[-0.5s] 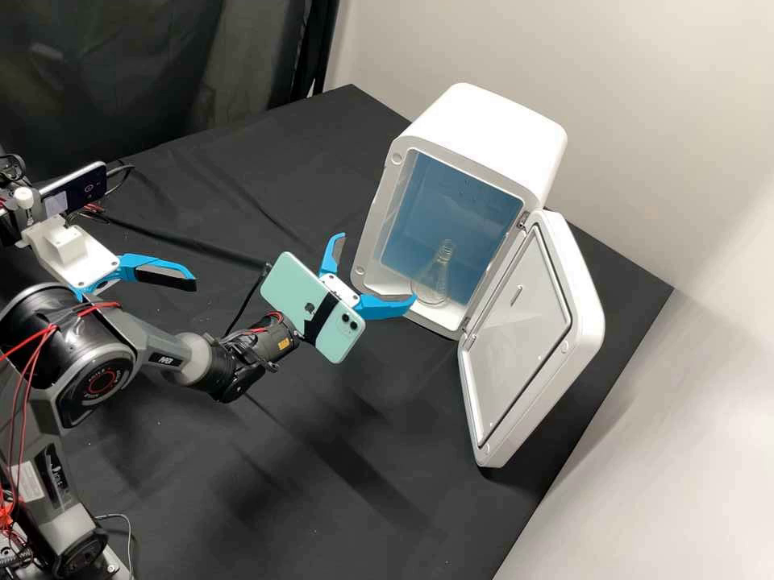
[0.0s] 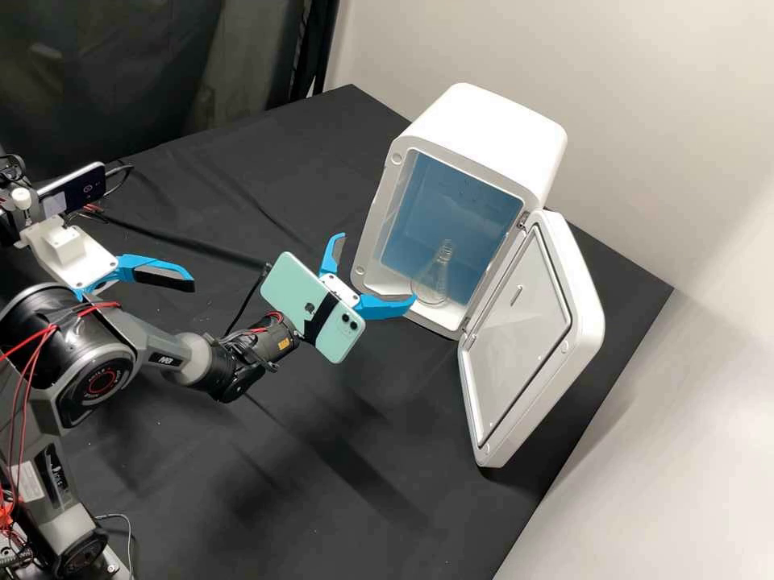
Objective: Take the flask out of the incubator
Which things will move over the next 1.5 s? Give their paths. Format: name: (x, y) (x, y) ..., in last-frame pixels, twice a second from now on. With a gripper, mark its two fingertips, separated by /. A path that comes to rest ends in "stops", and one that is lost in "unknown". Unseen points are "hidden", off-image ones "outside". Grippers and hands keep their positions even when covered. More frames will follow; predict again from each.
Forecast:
robot's left gripper: (83, 348)/(186, 280) (112, 379)/(202, 310) (167, 362)/(234, 297) (189, 348)/(248, 284)

